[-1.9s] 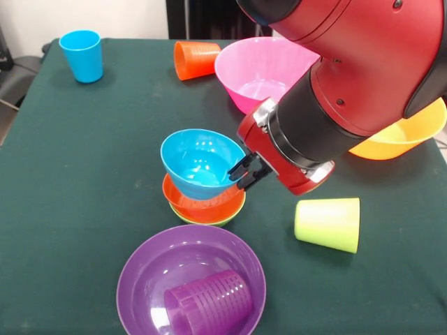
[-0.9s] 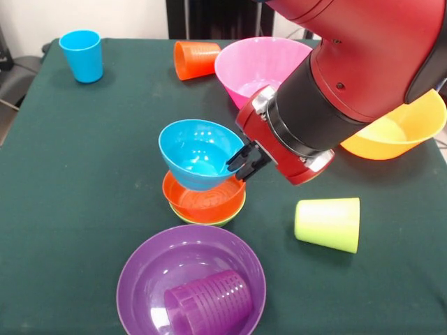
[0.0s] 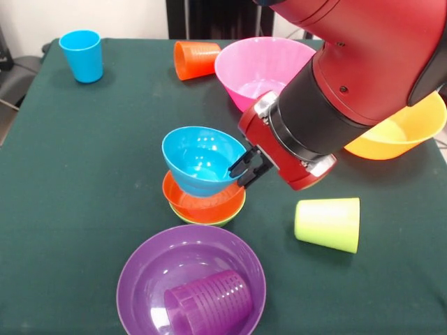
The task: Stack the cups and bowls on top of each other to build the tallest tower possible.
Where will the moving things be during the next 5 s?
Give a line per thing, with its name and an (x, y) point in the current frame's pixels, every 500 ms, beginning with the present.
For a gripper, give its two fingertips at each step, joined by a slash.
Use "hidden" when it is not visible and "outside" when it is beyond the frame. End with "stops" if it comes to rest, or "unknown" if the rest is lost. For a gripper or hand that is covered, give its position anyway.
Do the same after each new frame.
small blue bowl: (205, 161) (209, 161) (210, 161) (210, 160) (209, 157) (210, 158) (210, 161) (208, 174) (204, 176) stops
robot gripper: (230, 174)/(240, 184) (233, 174)/(242, 186) (234, 174)/(243, 186) (234, 172)/(243, 184) (233, 170)/(242, 181) (233, 171)/(241, 182) (232, 174)/(241, 184) (229, 168)/(247, 190) (226, 164)/(249, 194) (224, 162)/(250, 196) (224, 162)/(250, 196)

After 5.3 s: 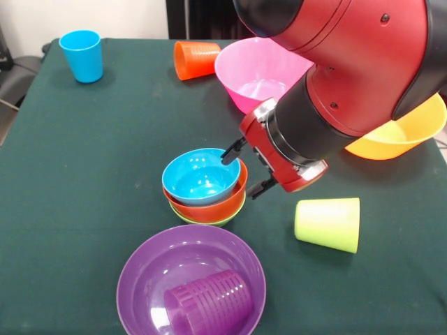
robot gripper: (223, 161)/(249, 195) (215, 171)/(242, 206) (208, 179)/(235, 211) (217, 169)/(247, 204) (244, 147)/(279, 186) (249, 113)/(282, 149) (243, 104)/(272, 138) (249, 105)/(275, 138) (274, 102)/(301, 133) (289, 97)/(315, 127) (282, 103)/(307, 134)

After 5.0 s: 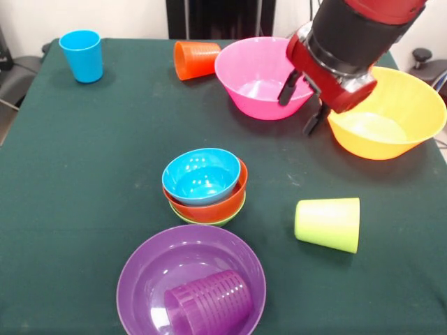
robot gripper: (282, 103)/(307, 134) (236, 169)/(266, 206) (217, 248)/(251, 284) (263, 285)/(302, 320) (293, 293)/(333, 327) (300, 222)/(339, 255) (307, 125)/(341, 157) (298, 83)/(327, 114) (292, 89)/(317, 120) (288, 96)/(312, 127) (261, 64)/(281, 93)

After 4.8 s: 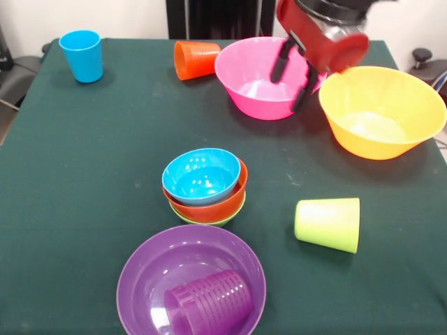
robot gripper: (275, 82)/(295, 111) (242, 37)/(260, 65) (214, 52)/(233, 80) (218, 64)/(236, 92) (223, 74)/(242, 102) (234, 80)/(252, 110) (257, 81)/(271, 112) (268, 81)/(276, 113) (258, 104)/(268, 134) (256, 123)/(266, 153) (256, 130)/(268, 159)

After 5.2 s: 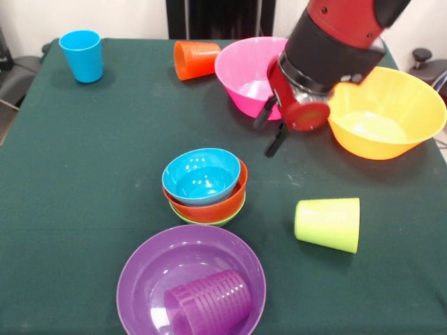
robot gripper: (256, 127)/(268, 156) (192, 62)/(220, 91) (130, 5)/(173, 23) (108, 29)/(152, 40) (184, 58)/(229, 62) (226, 66)/(270, 68) (223, 70)/(267, 72) (210, 74)/(251, 76) (200, 75)/(239, 77) (207, 78)/(242, 79) (223, 84)/(259, 85)

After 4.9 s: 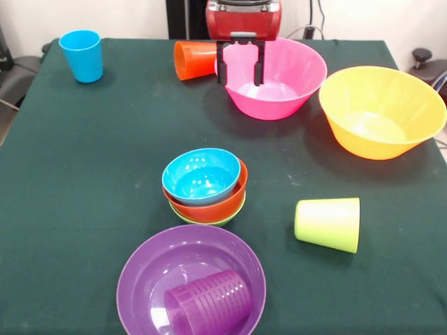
robot gripper: (223, 84)/(258, 85) (226, 82)/(261, 82) (211, 74)/(244, 75) (200, 75)/(232, 77) (205, 81)/(235, 83) (212, 85)/(242, 87) (211, 84)/(241, 86) (209, 84)/(239, 85) (208, 84)/(237, 85) (215, 82)/(229, 84) (217, 80)/(230, 82)

